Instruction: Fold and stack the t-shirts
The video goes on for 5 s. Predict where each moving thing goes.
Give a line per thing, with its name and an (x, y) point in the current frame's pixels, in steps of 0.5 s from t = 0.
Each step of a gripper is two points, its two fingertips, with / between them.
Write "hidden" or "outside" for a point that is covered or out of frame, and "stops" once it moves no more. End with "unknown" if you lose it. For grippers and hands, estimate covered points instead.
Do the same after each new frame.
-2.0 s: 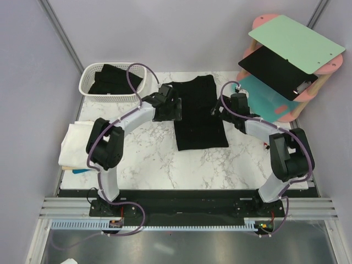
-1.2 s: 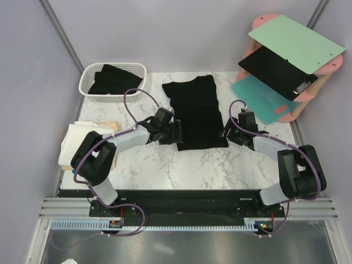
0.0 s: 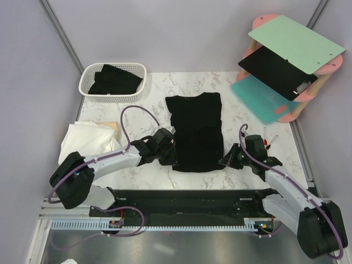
black t-shirt: (197, 131) (198, 123) (197, 119) (196, 112) (196, 109) (196, 108) (195, 111) (192, 120) (181, 139) stops
robot's left gripper: (179, 163)/(179, 163) (184, 136)/(184, 136) (179, 113)/(179, 113) (178, 98)/(178, 98) (166, 97)/(176, 93) (169, 114)/(183, 110) (185, 125)/(185, 125) (178, 139)/(178, 139) (149, 155)/(165, 153) (148, 140)/(165, 138) (172, 123)/(172, 123)
robot's right gripper: (219, 162)/(219, 162) (220, 144)/(220, 144) (214, 119)/(214, 119) (213, 99)/(213, 99) (200, 85)/(212, 89) (209, 83)/(224, 87) (213, 100)/(227, 104) (214, 118)/(228, 122) (210, 130)/(211, 130) (189, 136)/(189, 136) (191, 154)/(191, 154)

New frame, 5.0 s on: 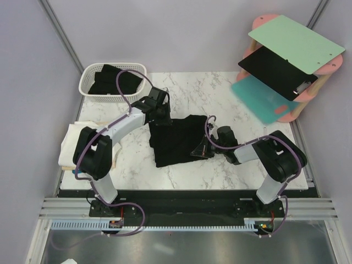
robot's left gripper: (172, 123)/(172, 123) (166, 126)/(166, 126) (166, 123)/(166, 123) (164, 125)/(164, 125) (160, 128)/(160, 128) (159, 125)/(159, 125) (160, 119)/(160, 119) (157, 117)/(157, 117) (146, 108)/(146, 108) (120, 136)/(135, 130) (108, 135)/(125, 134)
robot's right gripper: (191, 154)/(191, 154) (188, 154)/(188, 154) (189, 149)/(189, 149) (182, 133)/(182, 133) (185, 124)/(185, 124) (185, 119)/(185, 119) (185, 118)/(185, 118) (185, 117)/(185, 117) (187, 114)/(187, 114) (177, 130)/(179, 130) (176, 131)/(182, 131)

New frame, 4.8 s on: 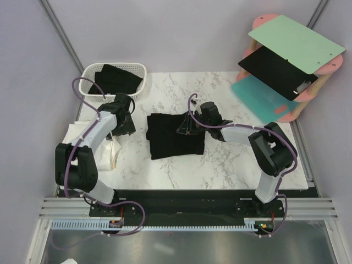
black t-shirt: (176, 135) (176, 135) (176, 135) (176, 135) (176, 135) (176, 135) (180, 135) (180, 135) (185, 134) (194, 134) (198, 134)
stack of folded white, tan and blue shirts: (88, 146) (88, 146) (88, 146) (86, 146) (97, 142) (120, 134) (125, 133) stops
robot's left gripper: (113, 139)/(128, 134) (107, 135)/(123, 137) (105, 140)/(118, 146) (104, 148)/(105, 148) (109, 146)/(112, 147) (138, 135)/(141, 136) (138, 130)/(153, 133) (132, 129)/(149, 131) (148, 128)/(166, 128) (165, 135)/(182, 134) (169, 139)/(185, 137)
robot's right gripper: (177, 131)/(180, 131) (180, 126)/(188, 127) (193, 117)/(200, 120) (195, 117)/(201, 120) (196, 119)/(202, 122) (199, 121)/(204, 125) (200, 122)/(206, 124) (191, 130)/(191, 130) (197, 132)/(197, 132) (209, 131)/(209, 131) (210, 132)/(210, 132)

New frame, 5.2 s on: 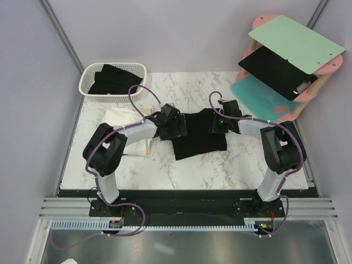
black t-shirt: (198, 134) (202, 133) (198, 135) (181, 128) (150, 121) (134, 122) (128, 124) (127, 128) (126, 131) stops
robot's left gripper: (172, 138)/(188, 135) (191, 135)/(194, 134) (189, 136)/(190, 136) (177, 123)/(177, 123) (147, 114)/(148, 114) (128, 117)/(129, 117) (117, 127)/(117, 127) (112, 132)/(113, 131) (96, 134)/(113, 126) (96, 123)/(111, 114) (97, 126)/(107, 116)
robot's right gripper: (210, 132)/(210, 132) (210, 132)/(210, 132) (204, 130)/(218, 131) (205, 126)/(220, 127) (205, 129)/(219, 130) (203, 131)/(217, 133) (202, 133)/(215, 135) (199, 136)/(212, 138) (172, 122)/(185, 120) (143, 111)/(155, 109) (133, 111)/(143, 109)

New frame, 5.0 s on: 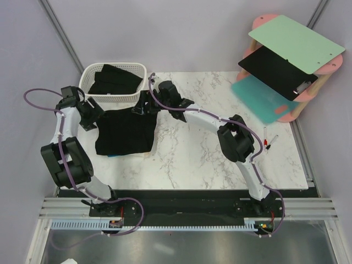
robot's left gripper: (97, 126)/(107, 116) (103, 122)/(103, 122) (100, 115)/(100, 115) (105, 113)/(105, 113) (104, 116)/(109, 110) (90, 111)/(103, 99) (132, 103)/(132, 103) (151, 120)/(151, 120) (142, 121)/(142, 121) (146, 117)/(146, 117) (150, 104)/(150, 104)
robot's right gripper: (133, 111)/(143, 109) (137, 113)/(137, 113) (141, 115)/(141, 115) (145, 112)/(145, 112) (150, 114)/(150, 114) (152, 115)/(165, 115) (155, 110)/(169, 109) (177, 106)/(191, 108) (178, 109)/(191, 111) (177, 112)/(191, 114) (177, 112)/(190, 114)

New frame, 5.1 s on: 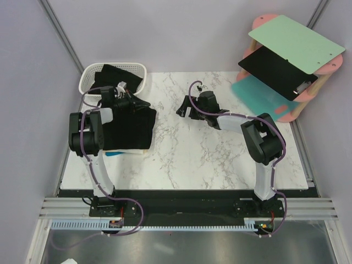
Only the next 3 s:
black t-shirt: (125, 128) (124, 127) (124, 127) (123, 127) (117, 128) (95, 133) (89, 135)
stack of folded white, tan and blue shirts: (124, 131) (124, 131) (123, 131) (123, 131) (117, 132) (95, 136) (89, 137)
robot's left gripper: (151, 104)/(151, 104) (158, 106)/(158, 106) (168, 100)/(168, 100) (158, 127)/(158, 127) (147, 133)/(147, 133) (122, 137)/(122, 137) (116, 130)/(132, 126)
robot's right gripper: (177, 112)/(190, 114) (177, 117)/(190, 118) (187, 115)/(200, 117) (197, 112)/(211, 116) (200, 111)/(214, 115) stops

